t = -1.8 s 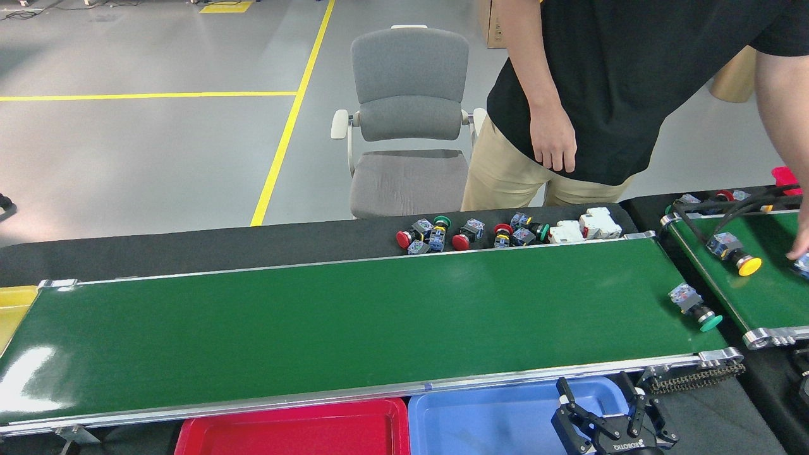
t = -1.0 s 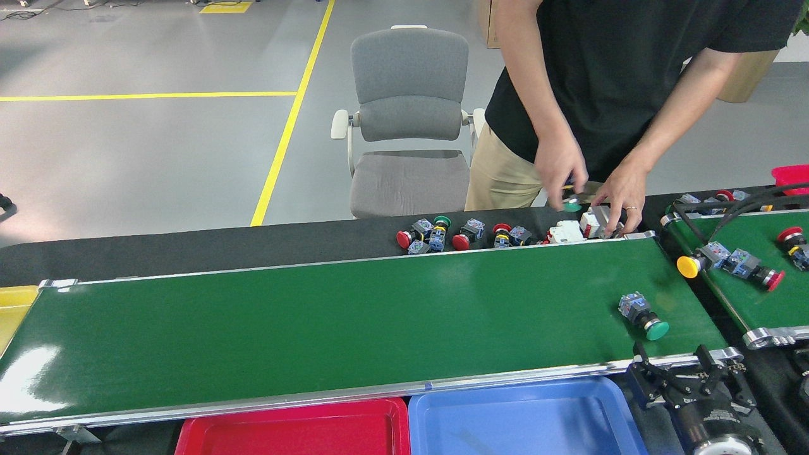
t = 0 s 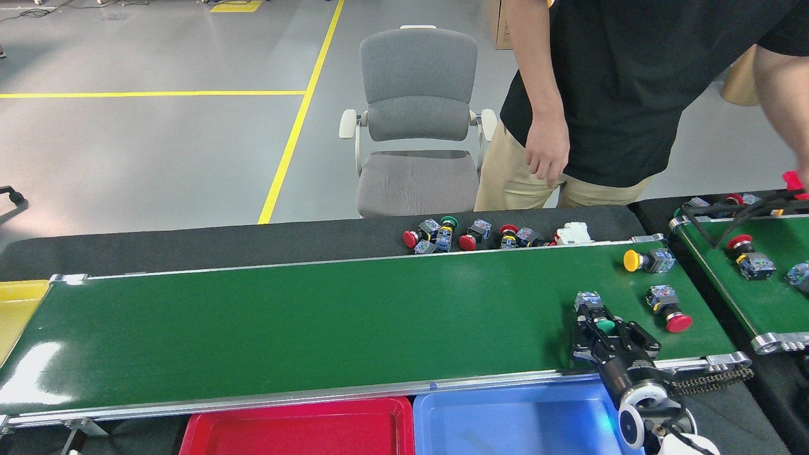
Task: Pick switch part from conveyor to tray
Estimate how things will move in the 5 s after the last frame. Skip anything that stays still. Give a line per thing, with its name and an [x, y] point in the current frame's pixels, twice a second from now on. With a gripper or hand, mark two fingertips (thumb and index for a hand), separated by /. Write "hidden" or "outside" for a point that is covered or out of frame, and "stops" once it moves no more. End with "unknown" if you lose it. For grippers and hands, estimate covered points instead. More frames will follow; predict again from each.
yellow push button switch: [648, 260] [631, 264] [608, 267] [580, 268] [563, 271] [543, 273] [522, 274] [495, 274] [467, 275] [445, 276] [425, 277]
red push button switch: [669, 308] [648, 312] [622, 315] [592, 316] [572, 319] [543, 319] [437, 374] hidden hidden hidden hidden
red push button switch: [751, 258] [725, 269] [702, 278] [679, 281] [663, 287] [644, 290] [622, 292] [594, 292] [565, 292] [544, 294] [523, 295]
green push button switch: [805, 279] [786, 288] [739, 303] [678, 317] [659, 322] [639, 324] [616, 326] [587, 326] [556, 326] [532, 329] [510, 329]
white circuit breaker: hidden hidden hidden [779, 275] [756, 281] [723, 294] [695, 301] [667, 302] [637, 301] [617, 305] [595, 307]
white circuit breaker: [573, 235] [578, 236] [582, 236] hidden hidden hidden hidden [800, 267] [783, 267] [761, 272] [742, 277]
red push button switch: [508, 238] [514, 238] [517, 238] hidden hidden [806, 303] [794, 308] [740, 319] [692, 323] [670, 327] [647, 330]
red push button switch: [532, 239] [538, 239] [541, 239] hidden hidden [804, 267] [792, 271] [764, 275] [712, 293] [677, 305] [654, 308]
red push button switch: [475, 235] [479, 235] [479, 235] [476, 235] [483, 236] [485, 236] [604, 191] hidden hidden hidden [805, 301]
green push button switch: [446, 234] [450, 235] [450, 235] [448, 235] [454, 235] [456, 236] [535, 196] hidden hidden hidden [806, 262]
red push button switch: [421, 234] [425, 234] [426, 234] [423, 234] [430, 234] [432, 234] [521, 211] hidden hidden hidden hidden
hand on the left: [565, 164]/[552, 186] [552, 207]/[538, 224] [653, 222]/[649, 236] [796, 232]/[807, 237] [692, 202]/[687, 211] [533, 219]/[501, 229] [544, 199]/[516, 216] outside [708, 181]/[723, 187] [531, 230]/[513, 238] [486, 249]/[455, 253]
hand on the right: [804, 190]/[808, 196] [646, 208]/[660, 228] [560, 217]/[580, 245] outside outside [497, 202]/[488, 238] [607, 162]/[611, 201] outside outside [640, 187]/[646, 196] [723, 207]/[744, 213]
robot's left gripper: [11, 440]/[79, 434] [12, 438]/[80, 432] [12, 430]/[79, 424] [13, 431]/[80, 425] [32, 423]/[97, 420] [41, 419]/[105, 417] [40, 419]/[104, 417] [58, 405]/[119, 406] [56, 410]/[117, 410] [59, 407]/[120, 407] [61, 403]/[121, 404]
robot's right gripper: [594, 311]/[592, 311] [415, 349]/[386, 399] [506, 355]/[468, 380] [629, 397]/[578, 389] [609, 339]/[558, 335] [546, 313]/[541, 313] [443, 341]/[437, 347] [385, 382]/[355, 436] [579, 402]/[525, 400] [591, 358]/[535, 357] [527, 317]/[497, 317]

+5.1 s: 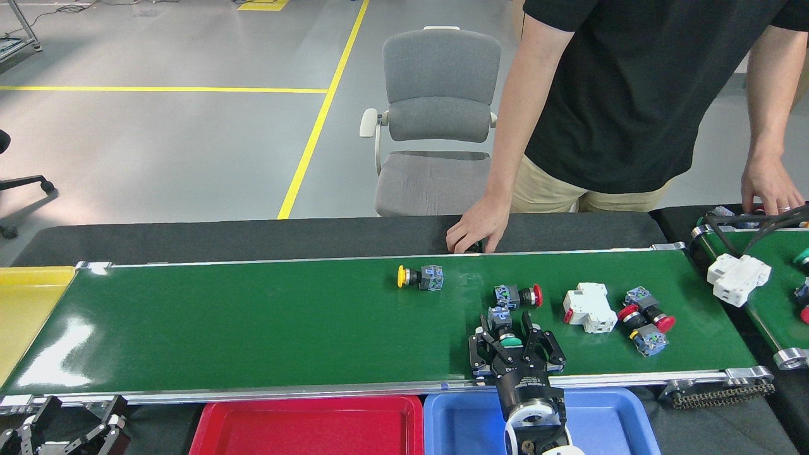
yellow push button switch: [421, 277] [391, 278] [367, 279] [316, 286] [288, 288] [266, 289] [246, 289] [239, 283] [269, 303] hidden hidden
red push button switch: [518, 296] [487, 295] [462, 296] [412, 297] [384, 299] [361, 301] [337, 302] [311, 304] [300, 303] [283, 302] [252, 307]
green push button switch: [504, 329] [420, 365] hidden hidden hidden hidden hidden hidden hidden hidden hidden
white circuit breaker: [590, 307] [558, 307] [533, 307] [482, 304] [453, 305] [429, 308] [405, 310] [377, 312] [364, 313] [347, 315] [315, 318]
white circuit breaker: [738, 278] [691, 289] [666, 291] [611, 281] [584, 280] [562, 283] [540, 285] [516, 288] [507, 293] [492, 297] [462, 298]
red push button switch: [642, 330] [610, 330] [583, 330] [531, 324] [503, 323] [480, 321] [458, 306] [447, 297] [434, 303] [370, 440] hidden
red push button switch: [650, 308] [619, 308] [592, 308] [540, 302] [512, 302] [494, 305] [478, 296] [481, 279] [473, 298] [458, 303] [428, 304]
red push button switch: [805, 301] [770, 300] [705, 309] [647, 297] [618, 296] [596, 299] [573, 302] [548, 306] [538, 312] [522, 316] [491, 317]
green push button switch: [806, 262] [781, 266] [758, 269] [675, 277] [641, 282] [620, 286] [597, 288] [573, 292] [564, 298] [550, 304] [520, 305]
red push button switch: hidden hidden [798, 272] [728, 256] [696, 258] [662, 271] [640, 274] [617, 278] [611, 285] [599, 291] [569, 292]
green push button switch: [474, 248] [577, 205] hidden [791, 257] [776, 260] [749, 265] [718, 268] [667, 293] [660, 304] [648, 313] [619, 313]
red push button switch: hidden [753, 167] hidden [805, 231] [793, 239] [772, 244] [744, 246] [715, 250] [702, 269] [669, 275] [616, 278]
green push button switch: hidden hidden hidden hidden hidden hidden hidden [806, 249] [806, 264] [800, 278] [769, 281]
hand on the left: [489, 250]/[456, 253] [589, 196]/[565, 212] outside [679, 192]/[662, 200] [693, 186]/[680, 195] outside [665, 193]/[657, 202] [641, 185]/[631, 197] [648, 192]/[634, 197] [632, 185]/[624, 194] [627, 185]/[621, 193]
hand on the right: [747, 212]/[772, 219] [730, 163]/[752, 171] outside [720, 191]/[741, 200] [718, 190]/[738, 198] outside [691, 200]/[703, 206] outside [756, 162]/[766, 173] [770, 178]/[776, 186] [777, 175]/[783, 181]
robot's left gripper: [61, 400]/[121, 401] [58, 390]/[119, 391] [159, 325]/[210, 343] [221, 304]/[270, 316] [233, 291]/[280, 299] [231, 287]/[277, 292] [224, 286]/[270, 288] [243, 285]/[247, 285] [274, 307]/[278, 309] [224, 384]/[268, 415] [80, 412]/[139, 415]
robot's right gripper: [511, 313]/[499, 314] [434, 343]/[428, 346] [372, 398]/outside [544, 373]/[490, 378] [555, 343]/[501, 345] [528, 322]/[477, 328] [497, 303]/[449, 310] [456, 303]/[452, 304] [444, 310]/[442, 310] [404, 400]/[370, 453] [508, 369]/[460, 388]

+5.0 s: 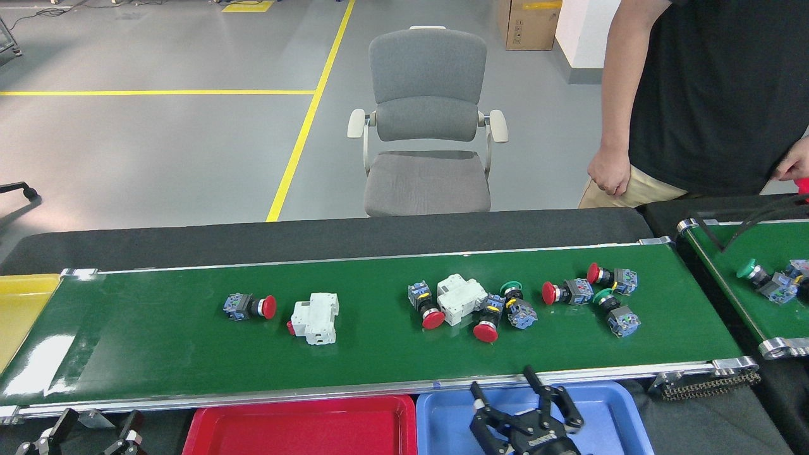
red push button switch: [250, 307] [223, 308] [196, 309] [184, 308] [190, 302] [210, 331] [235, 414] [252, 446] stops
white circuit breaker: [313, 318] [286, 320] [259, 321] [240, 320] [238, 316] [234, 321] [216, 327] [192, 331] [166, 332] [143, 332] [116, 333]
white circuit breaker: [460, 298] [433, 300] [407, 301] [385, 301] [365, 300] [341, 302] [312, 304] [285, 305] [260, 306] [237, 307] [209, 309]
red push button switch: [426, 305] [399, 306] [371, 307] [349, 308] [330, 307] [305, 309] [277, 311] [250, 313] [224, 313] [200, 313] [172, 316]
red push button switch: [489, 317] [462, 318] [433, 318] [410, 315] [399, 306] [375, 308] [347, 309] [319, 311] [294, 313] [271, 313] [243, 315]
green push button switch: [518, 305] [491, 306] [464, 307] [444, 307] [436, 306] [411, 335] [366, 418] [348, 451] stops
red push button switch: [568, 292] [542, 293] [515, 293] [491, 293] [465, 293] [443, 293] [416, 296] [390, 297] [365, 298] [341, 299] [315, 300]
green push button switch: [617, 313] [590, 313] [562, 314] [539, 315] [518, 317] [495, 318] [467, 320] [439, 322] [413, 323] [389, 324] [361, 325]
red push button switch: [613, 278] [587, 278] [561, 280] [540, 281] [522, 283] [500, 285] [474, 286] [449, 287] [425, 288] [402, 289] [375, 290]
green push button switch: [767, 281] [717, 290] [681, 310] [658, 312] [640, 316] [617, 318] [590, 320] [564, 321] [538, 322] [515, 322] [495, 317]
green push button switch: [803, 278] [773, 282] [731, 283] [670, 292] [653, 297] [630, 299] [605, 301] [580, 303] [556, 304] [533, 305] [512, 302]
yellow push button switch: hidden [806, 274] [785, 281] [750, 284] [694, 294] [658, 297] [633, 300] [609, 301] [585, 302] [561, 303] [537, 294]
hand on the left: [627, 185]/[621, 193] [630, 187]/[623, 196] [631, 188]/[624, 197] [628, 203]/[620, 216] [638, 209]/[629, 222] [635, 212]/[618, 223] stops
hand on the right: [777, 174]/[784, 181] [793, 190]/[804, 193] outside outside outside outside outside outside outside outside outside
robot's left gripper: [79, 412]/[139, 415] [142, 325]/[190, 341] [154, 312]/[198, 319] [170, 300]/[213, 305] [175, 295]/[209, 298] [194, 297]/[218, 304] [195, 379]/[236, 411] [167, 406]/[214, 430] [65, 418]/[126, 418] [96, 347]/[150, 356] [88, 337]/[141, 337]
robot's right gripper: [521, 369]/[472, 385] [559, 373]/[503, 376] [495, 321]/[444, 332] [471, 299]/[429, 309] [439, 300]/[435, 301] [412, 345]/[401, 352] [416, 378]/[375, 423] [578, 386]/[523, 386] [588, 352]/[532, 349] [555, 326]/[502, 327] [508, 305]/[503, 305]

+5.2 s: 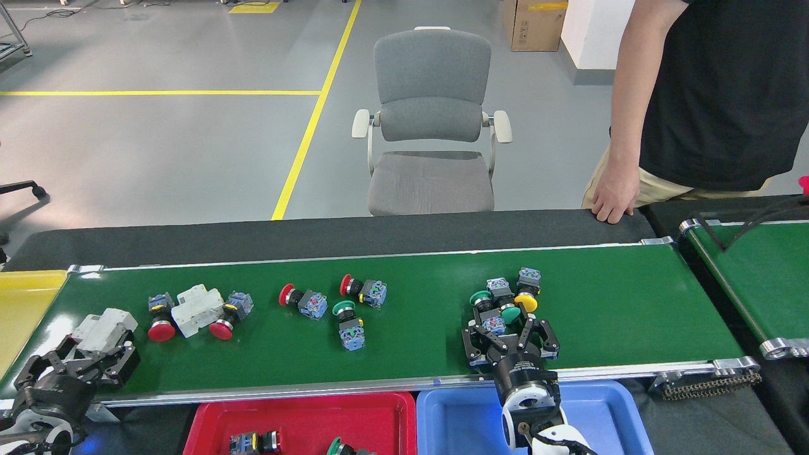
white circuit breaker: [104, 334] [105, 337] [188, 324] [320, 358] [456, 429] [475, 452] hidden hidden hidden hidden hidden
white circuit breaker: [197, 310] [175, 312] [179, 300] [138, 311] [108, 314] [84, 316] [61, 316] [27, 324] [3, 337] stops
red push button switch: [161, 317] [143, 320] [146, 314] [104, 324] [73, 326] [50, 328] [26, 329] [4, 339] hidden hidden hidden
red push button switch: [231, 316] [209, 317] [207, 311] [161, 320] [130, 322] [107, 325] [84, 325] [48, 330] [18, 336] hidden [3, 357]
red push button switch: [303, 301] [278, 302] [267, 300] [229, 305] [199, 308] [177, 309] [154, 310] [119, 315] [83, 320] [62, 321] [40, 319]
green push button switch: [349, 325] [322, 327] [309, 325] [269, 330] [240, 334] [216, 335] [191, 336] [156, 341] [120, 345] [148, 382] [215, 441]
red push button switch: [364, 291] [340, 292] [328, 290] [291, 294] [261, 297] [240, 298] [217, 299] [184, 303] [149, 309] [126, 309] [106, 308]
green push button switch: [487, 315] [390, 346] [325, 430] [306, 432] stops
green push button switch: [503, 300] [399, 317] hidden hidden hidden hidden hidden hidden hidden hidden hidden
yellow push button switch: [527, 289] [505, 291] [494, 293] [458, 294] [429, 296] [408, 297] [385, 299] [352, 301] [318, 304] [296, 305] [275, 306]
hand on the left: [632, 212]/[616, 222] [631, 213]/[614, 223] [648, 218]/[630, 227] [635, 212]/[617, 222] [632, 212]/[616, 222] [633, 213]/[616, 223] [634, 213]/[618, 223] [627, 212]/[610, 222] [618, 210]/[600, 220] [622, 210]/[604, 220] [629, 210]/[611, 222]
robot's left gripper: [82, 338]/[127, 335] [104, 336]/[108, 336] [189, 321]/[193, 322] [329, 356]/[334, 360] [426, 406]/outside [346, 369]/[395, 398] [90, 417]/[153, 420] [126, 352]/[181, 356] [106, 344]/[153, 341] [146, 348]/[149, 348] [193, 433]/outside
robot's right gripper: [502, 305]/[498, 306] [397, 329]/[392, 333] [365, 371]/[327, 424] [570, 370]/[516, 377] [648, 379]/[588, 372] [655, 373]/[594, 367] [652, 364]/[591, 359] [626, 347]/[566, 346] [612, 345]/[553, 347] stops

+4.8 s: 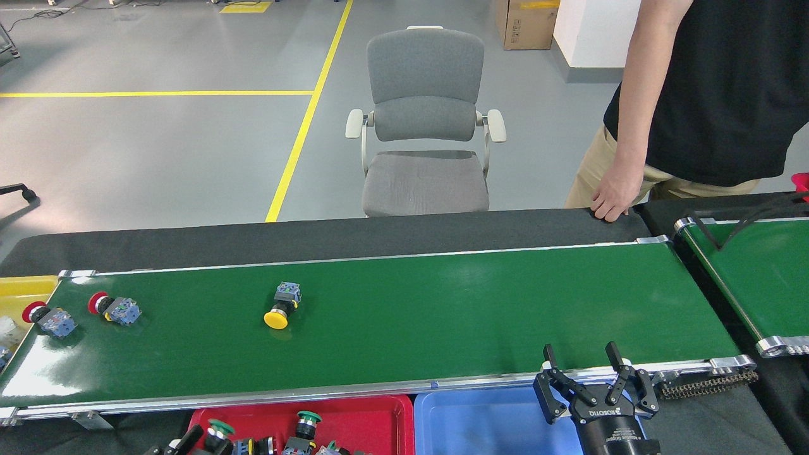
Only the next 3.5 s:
red push button switch: [3, 358] [3, 355] hidden [3, 344] hidden [4, 350] [10, 349] [15, 345]
green push button switch: [339, 452] [345, 452] [343, 453] [340, 454] [340, 453] [344, 452] [351, 451] [356, 452]
red push button switch: [49, 318] [23, 322] [5, 336] hidden hidden hidden hidden hidden
red push button switch: [114, 307] [90, 310] [57, 314] [26, 322] [11, 329] [16, 326] [27, 319] [35, 315]
yellow push button switch: [283, 306] [258, 307] [225, 311] [195, 314] [184, 318] [199, 322] [279, 424] [286, 419]
hand on the left: [628, 210]/[611, 221] [629, 211]/[613, 222] [622, 211]/[606, 222] [617, 211]/[601, 221] [617, 211]/[600, 221] [623, 212]/[607, 222] [632, 215]/[616, 225] [605, 203]/[590, 211]
robot's left gripper: [182, 429]/[230, 453] [100, 420]/[161, 426] [88, 387]/[148, 394] [151, 319]/[198, 327] [167, 311]/[201, 312] [206, 319]/[210, 320] [244, 392]/[283, 432] [55, 405]/[120, 405]

